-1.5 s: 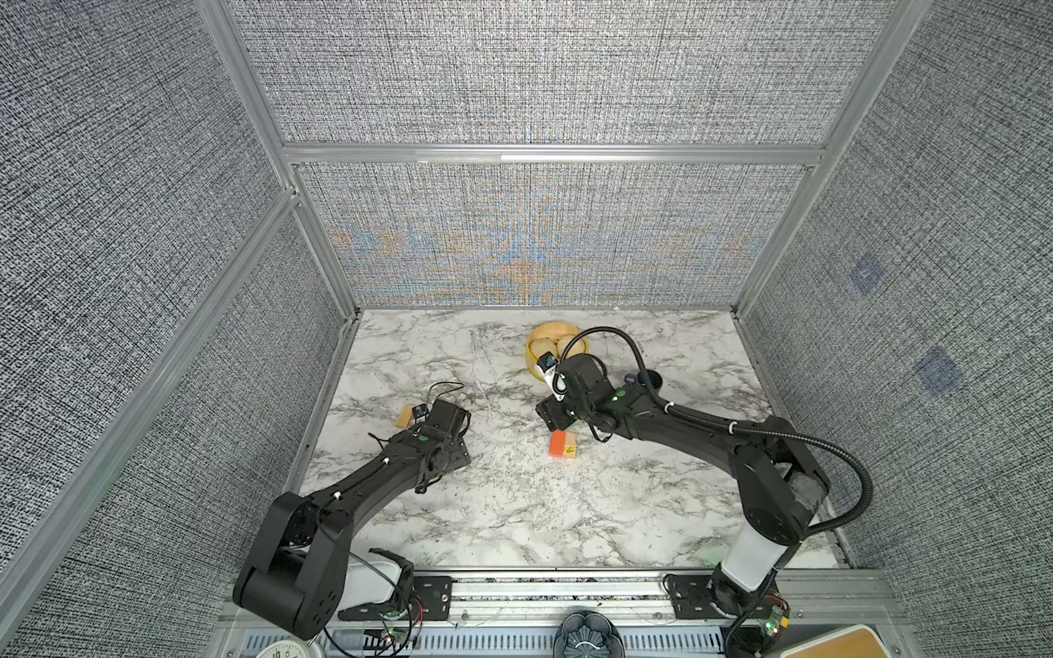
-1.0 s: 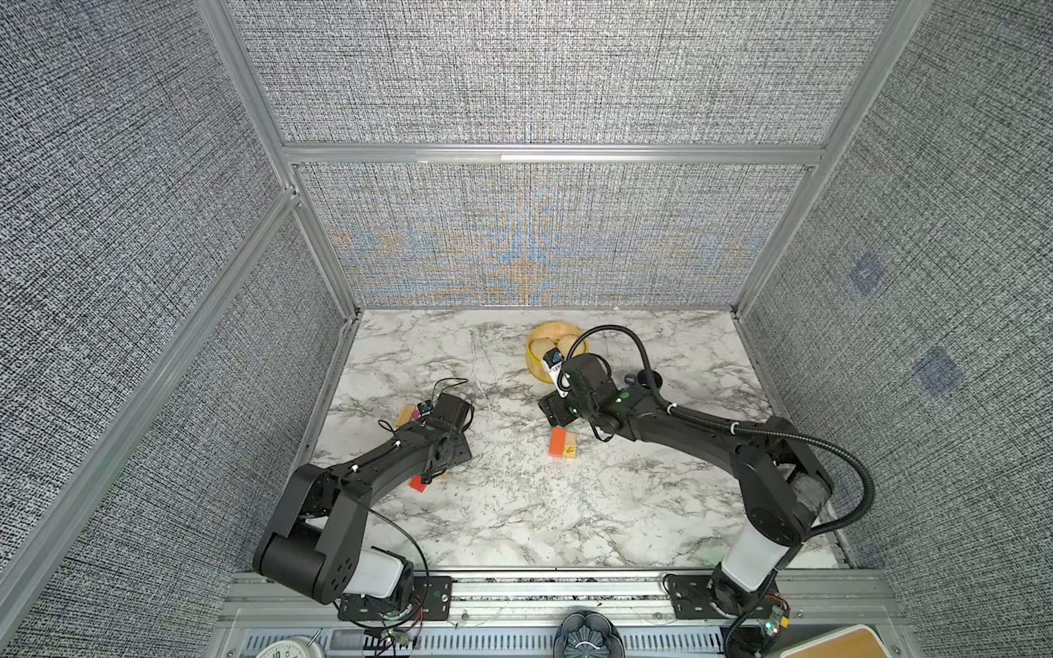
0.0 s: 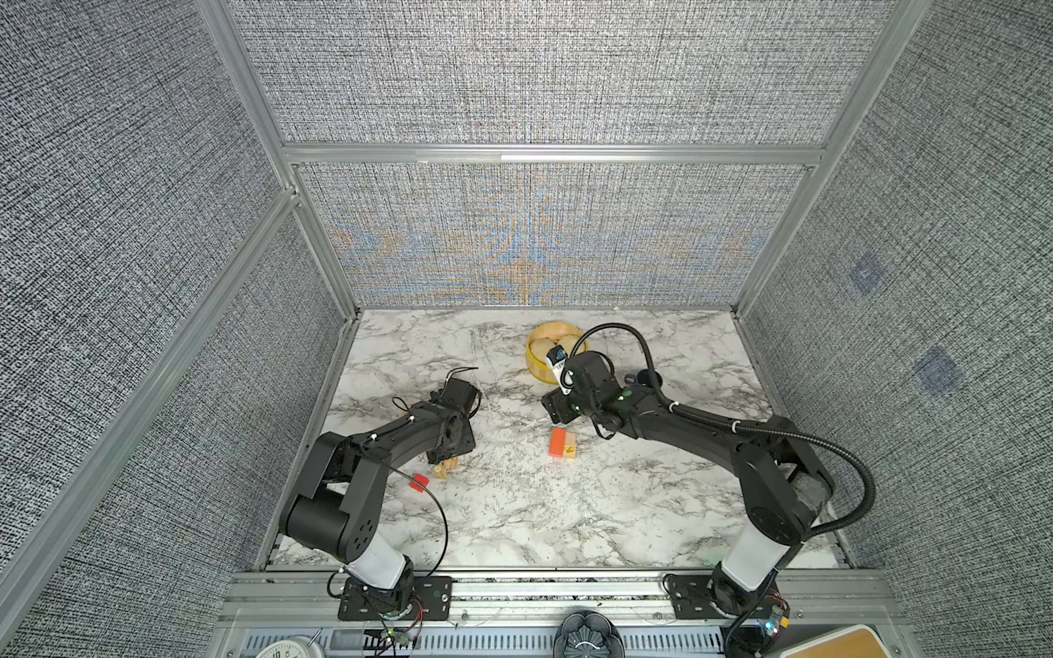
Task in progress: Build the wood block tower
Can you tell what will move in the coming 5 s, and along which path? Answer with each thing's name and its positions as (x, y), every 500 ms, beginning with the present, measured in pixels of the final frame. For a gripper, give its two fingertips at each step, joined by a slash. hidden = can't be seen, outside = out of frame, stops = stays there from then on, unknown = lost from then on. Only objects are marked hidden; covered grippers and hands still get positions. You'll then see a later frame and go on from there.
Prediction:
robot's left gripper: (444, 451)/(461, 445) (444, 464)/(461, 459) (448, 457)/(461, 453) (473, 430)/(486, 428) (520, 416)/(533, 417) (553, 421)/(566, 422) (564, 432)/(577, 433) (564, 442)/(577, 443) (563, 443)/(576, 444) (563, 441)/(579, 442) (562, 431)/(581, 432)
robot's right gripper: (543, 401)/(568, 387) (542, 402)/(567, 387) (542, 402)/(567, 388) (564, 391)/(591, 382) (605, 403)/(634, 402) (625, 402)/(654, 408) (626, 404)/(655, 410) (622, 407)/(650, 413) stops

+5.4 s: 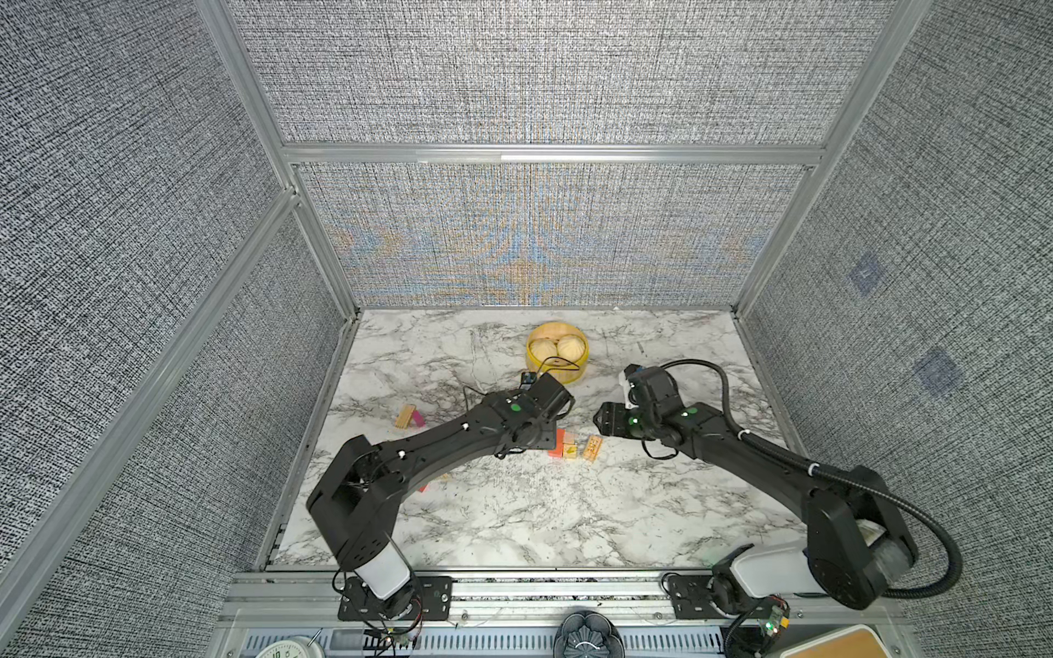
orange patterned wood block: (592, 447) (592, 447) (592, 447) (589, 445) (581, 443) (573, 444) stops
robot's left gripper: (519, 434)/(548, 434) (482, 455)/(525, 452) (472, 455)/(515, 452) (471, 454)/(514, 451) (473, 453)/(515, 450) (468, 456)/(511, 453) (466, 458)/(509, 454) (482, 444)/(509, 442) (437, 427)/(481, 415) (404, 440)/(440, 423) (408, 427)/(429, 416)
robot's right gripper: (595, 419)/(622, 423) (584, 432)/(610, 435) (586, 442)/(602, 444) (585, 436)/(595, 437) (575, 430)/(585, 431) (567, 432)/(577, 434) (561, 430)/(580, 433) (567, 419)/(589, 422) (552, 401)/(581, 398) (517, 351)/(542, 349) (518, 347)/(540, 346)

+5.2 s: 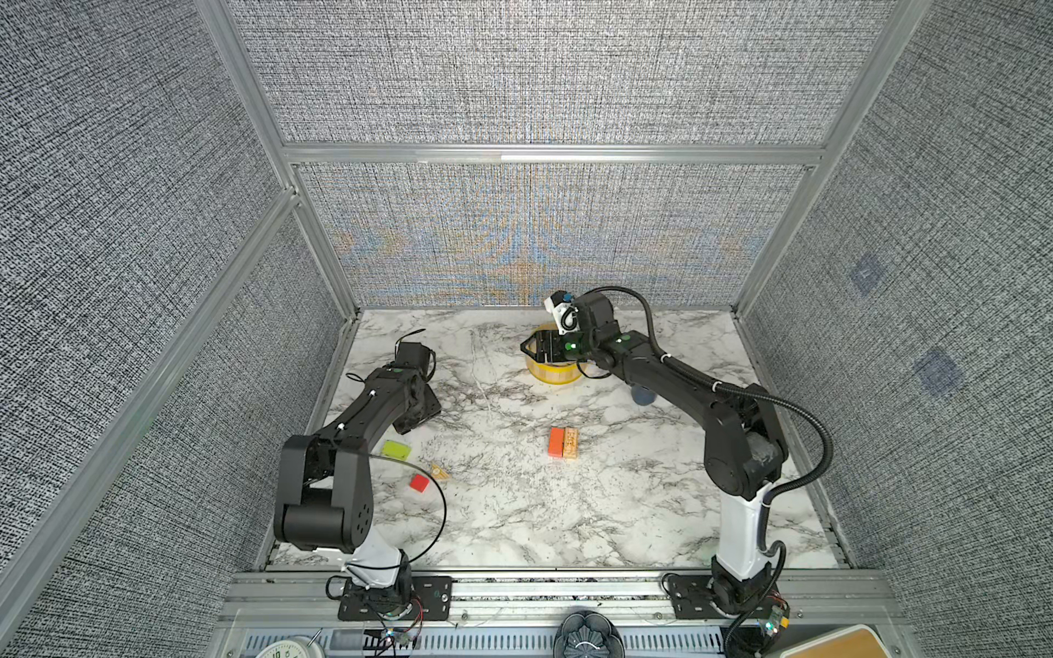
magenta block: hidden hidden hidden (439, 408) (497, 401) (540, 411) (554, 430) stops
robot's left gripper: (409, 424)/(428, 413) (409, 422)/(426, 412) (418, 414)/(425, 410) (433, 403)/(439, 400) (491, 386)/(498, 385) (541, 405)/(548, 406) (553, 425)/(559, 426) stops
robot's right gripper: (521, 347)/(543, 346) (528, 348)/(549, 348) (529, 348)/(550, 349) (532, 340)/(553, 340) (557, 364)/(579, 365) (587, 395)/(611, 397) (600, 415)/(625, 418) stops

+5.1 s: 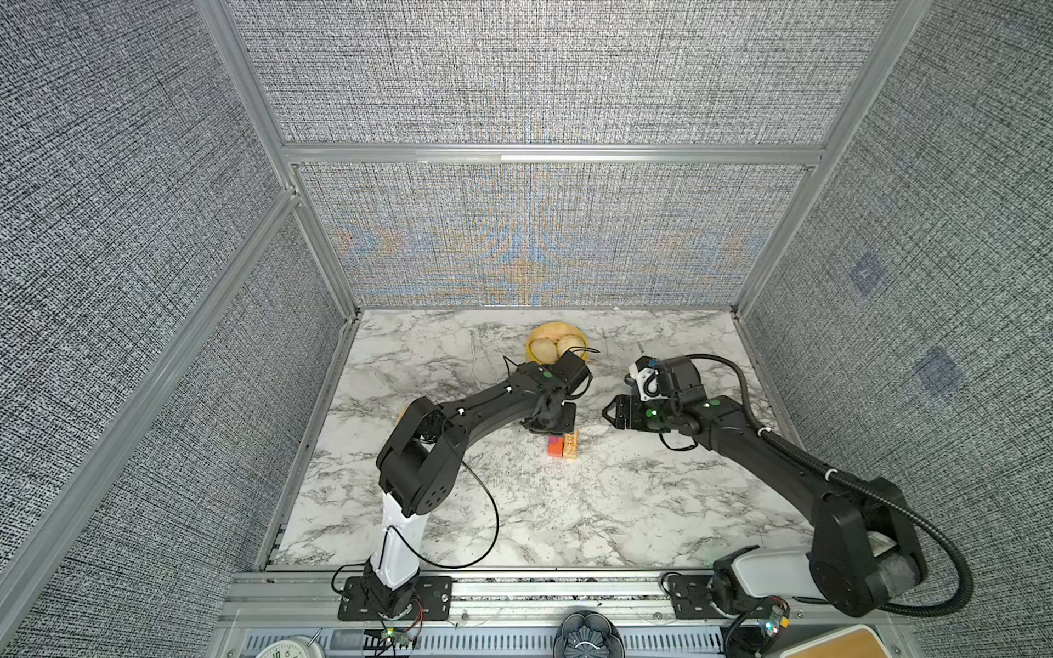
robot's left gripper: (552, 430)/(559, 430) (549, 429)/(563, 430) (517, 417)/(545, 419) (442, 455)/(480, 446) (398, 491)/(442, 469) (397, 518)/(430, 497) (404, 510)/(432, 489) (404, 504)/(429, 485) (410, 489)/(434, 473) (415, 482)/(431, 472) (420, 481)/(431, 474)
robot's right gripper: (603, 413)/(629, 416) (604, 412)/(630, 416) (595, 404)/(621, 404) (529, 377)/(554, 372) (483, 375)/(507, 367) (480, 374)/(503, 367) (483, 369)/(505, 363) (487, 368)/(508, 362) (490, 364)/(512, 359) stops

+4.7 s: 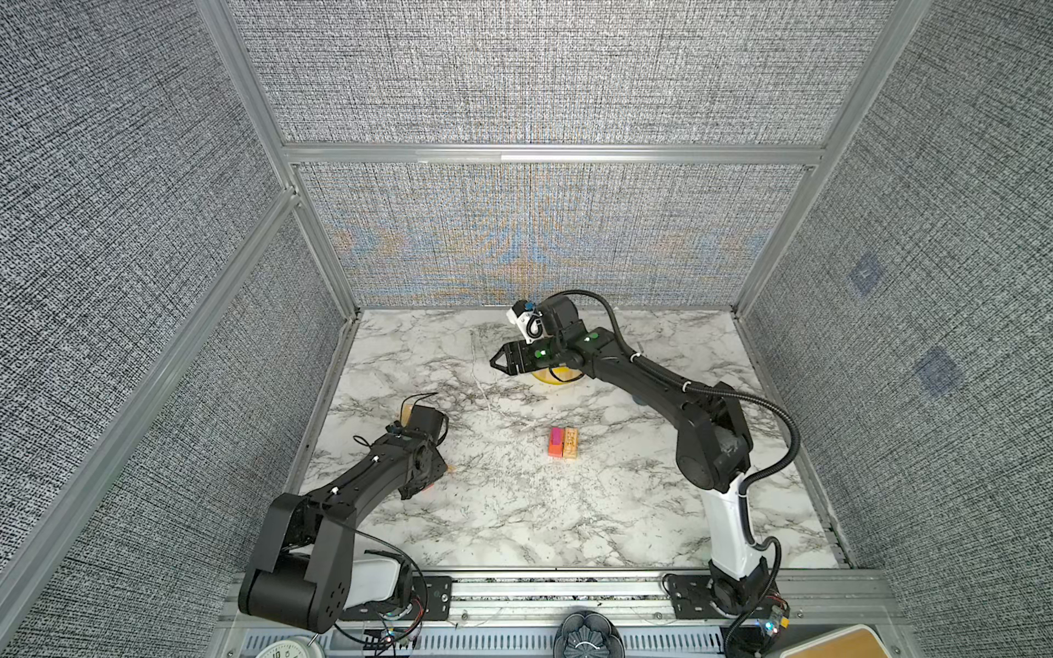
robot's left gripper: (417, 482)/(430, 474) (428, 470)/(439, 462) (450, 402)/(461, 395) (520, 350)/(531, 345) (568, 332)/(578, 328) stops
robot's right gripper: (492, 362)/(513, 358) (495, 361)/(516, 357) (525, 373)/(544, 370) (554, 392)/(567, 388) (575, 383)/(586, 380) (590, 362)/(598, 361) (584, 353)/(590, 352) (585, 343)/(591, 343) (578, 339)/(583, 339) stops

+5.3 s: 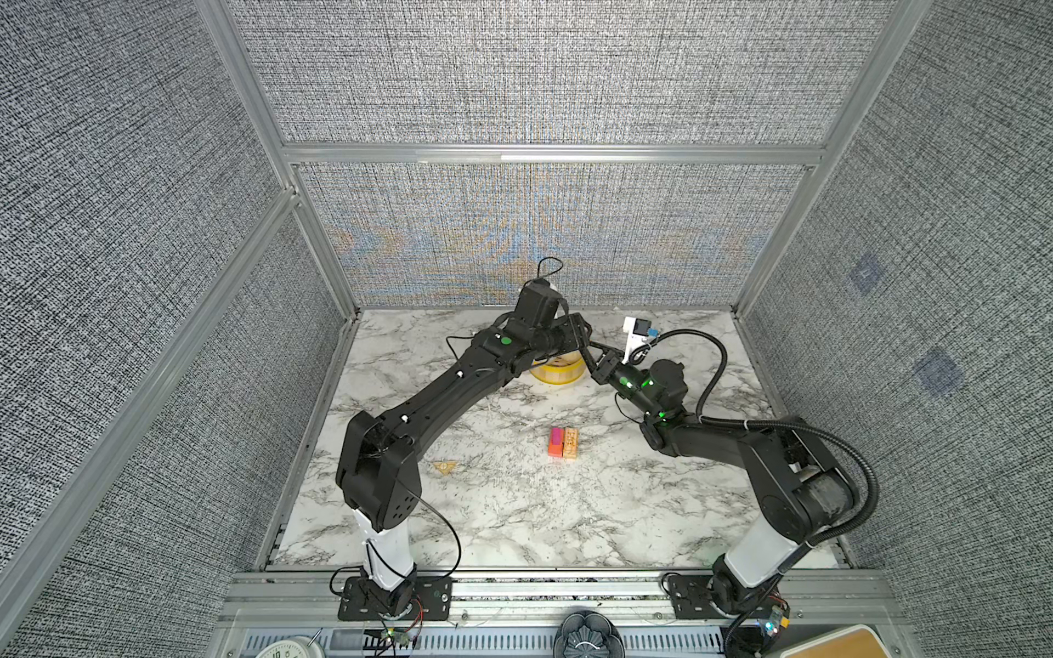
small red cube: hidden (594, 353) (590, 386) (582, 422) (573, 436) stops
robot's left gripper: (564, 337)/(591, 328) (529, 350)/(571, 345) (506, 387)/(547, 386) (495, 413)/(535, 411) (491, 421)/(531, 417) stops
robot's right gripper: (578, 341)/(580, 341) (592, 354)/(595, 355) (590, 389)/(594, 390) (579, 421)/(583, 421) (572, 434)/(577, 435) (574, 441)/(579, 441) (572, 437)/(578, 437) stops

